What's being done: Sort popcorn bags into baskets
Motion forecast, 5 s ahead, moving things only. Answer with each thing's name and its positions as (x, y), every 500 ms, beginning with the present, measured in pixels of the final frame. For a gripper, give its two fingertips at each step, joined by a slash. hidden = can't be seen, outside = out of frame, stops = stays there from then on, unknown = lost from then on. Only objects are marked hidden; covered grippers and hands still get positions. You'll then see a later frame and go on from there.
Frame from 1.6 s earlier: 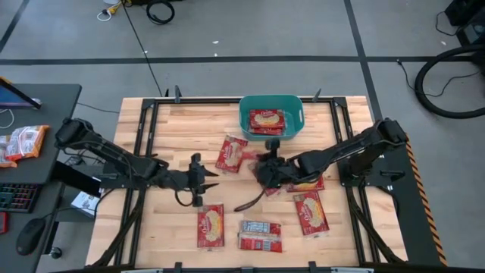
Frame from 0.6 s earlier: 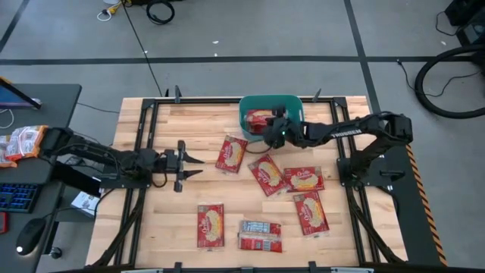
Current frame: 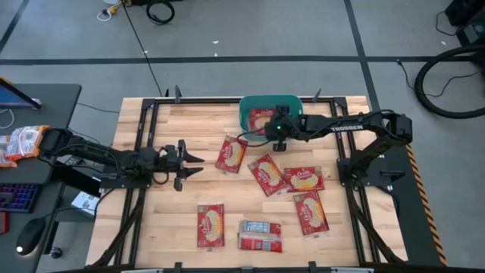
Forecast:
red popcorn bag: (268, 175) (268, 175) (268, 175) (268, 175) (266, 177) (261, 181) stops
robot's left gripper: (205, 161)/(204, 168) (204, 155)/(204, 162) (205, 156)/(206, 163) (215, 159)/(216, 166) (227, 168)/(228, 175) (233, 173)/(233, 180) (241, 182)/(240, 189) (252, 182)/(251, 189) (249, 186)/(248, 192) (250, 184)/(249, 191) (244, 182)/(243, 188)
robot's right gripper: (270, 130)/(270, 123) (269, 133)/(270, 126) (263, 164)/(265, 157) (275, 175)/(279, 168) (276, 175)/(280, 168) (267, 180)/(270, 174) (265, 185)/(269, 179) (270, 185)/(274, 179) (270, 183)/(274, 177) (264, 186)/(267, 181) (265, 182)/(266, 182)

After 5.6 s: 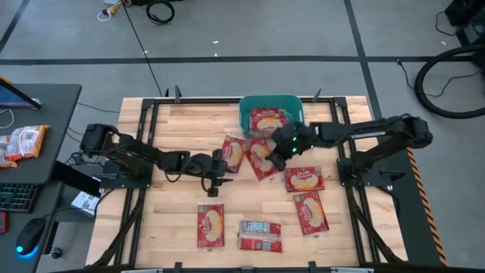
red popcorn bag: (261, 159) (274, 130) (268, 116) (270, 120) (273, 123) stops
robot's left gripper: (235, 173)/(234, 180) (236, 174)/(235, 181) (236, 174)/(235, 181) (235, 174)/(235, 181) (235, 174)/(235, 181) (235, 174)/(235, 181) (228, 170)/(227, 177) (223, 154)/(224, 161) (224, 150)/(226, 156) (222, 152)/(224, 157) (219, 155)/(221, 160)
robot's right gripper: (265, 159)/(266, 158) (276, 132)/(276, 131) (273, 118)/(273, 117) (275, 127)/(275, 126) (273, 121)/(272, 117) (276, 113)/(276, 104) (261, 124)/(261, 112) (243, 158)/(242, 145) (242, 166)/(240, 154) stops

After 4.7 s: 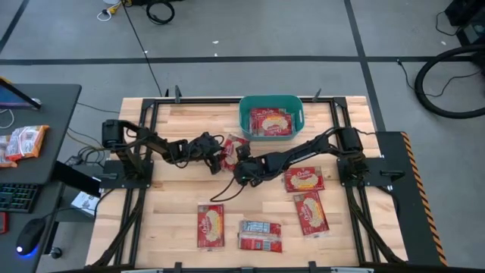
red popcorn bag: (233, 153) (228, 159) (230, 174) (228, 173) (226, 171) (224, 170) (223, 170) (234, 166) (248, 148) (263, 127) (268, 121)
robot's left gripper: (222, 152)/(224, 158) (220, 160)/(221, 166) (221, 176)/(220, 181) (217, 164)/(218, 170) (216, 164)/(217, 170) (216, 164)/(217, 170) (216, 164)/(217, 170) (217, 159)/(218, 166) stops
robot's right gripper: (243, 166)/(239, 156) (241, 165)/(237, 155) (243, 176)/(238, 166) (244, 176)/(240, 167) (236, 179)/(230, 171) (233, 176)/(228, 168) (229, 175)/(226, 171) (235, 171)/(234, 169) (246, 140)/(246, 139) (266, 116)/(266, 114) (274, 122)/(274, 120)

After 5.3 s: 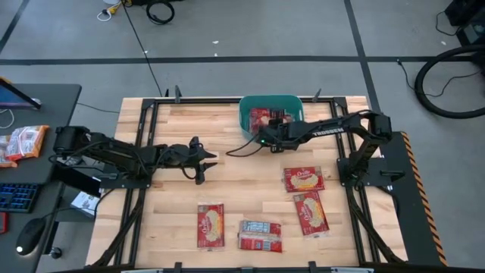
red popcorn bag: (211, 226) (211, 226) (211, 226) (211, 226) (215, 213) (221, 191) (223, 187) (222, 193) (222, 195) (222, 196) (228, 187)
robot's left gripper: (217, 157)/(218, 163) (218, 167)/(217, 173) (214, 192)/(212, 198) (213, 214)/(212, 220) (213, 235)/(213, 242) (228, 203)/(230, 210) (214, 180)/(217, 187) (210, 191)/(213, 197) (208, 194)/(211, 200) (213, 193)/(216, 199) (215, 189)/(218, 195)
robot's right gripper: (272, 128)/(271, 123) (267, 145)/(268, 137) (250, 178)/(248, 170) (250, 196)/(248, 188) (257, 208)/(255, 200) (258, 212)/(256, 204) (254, 203)/(253, 195) (243, 197)/(241, 190) (233, 195)/(229, 190) (228, 202)/(224, 198) (232, 191)/(231, 190)

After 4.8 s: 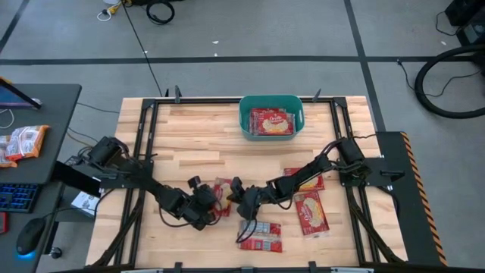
red popcorn bag: (222, 197) (238, 172) (253, 146) (267, 119) (268, 120) (271, 122) (273, 123) (274, 122) (274, 121) stops
robot's left gripper: (214, 192)/(217, 199) (216, 185)/(219, 192) (232, 195)/(233, 203) (228, 196)/(228, 204) stops
robot's right gripper: (228, 199)/(227, 199) (245, 177)/(245, 177) (260, 141)/(260, 141) (269, 120)/(269, 119) (273, 122)/(273, 121) (276, 134)/(275, 128) (268, 173)/(268, 165) (264, 153)/(264, 145) (264, 134)/(265, 127) (267, 124)/(269, 117) (264, 133)/(264, 126)

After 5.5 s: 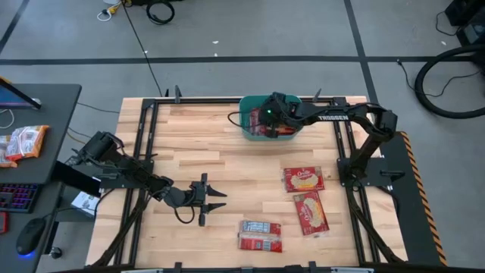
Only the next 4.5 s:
red popcorn bag: (304, 179) (304, 179) (304, 179) (304, 179) (286, 187) stops
red and blue popcorn bag: (260, 236) (260, 236) (260, 236) (260, 236) (260, 236) (260, 236) (260, 236) (261, 237) (263, 218) (261, 216)
robot's left gripper: (227, 196)/(227, 204) (227, 196)/(227, 204) (228, 195)/(228, 202) (228, 190)/(229, 197) (229, 185)/(230, 192) (241, 184)/(243, 190) (247, 205)/(246, 212) (251, 232)/(250, 239) (250, 208)/(250, 215) (250, 207)/(250, 214)
robot's right gripper: (265, 118)/(267, 111) (263, 159)/(263, 151) (295, 180)/(296, 172) (303, 181)/(304, 174) (265, 196)/(264, 188) (295, 189)/(295, 181) (293, 214)/(292, 205) (292, 210)/(291, 202) (281, 216)/(280, 208) (274, 229)/(271, 220)

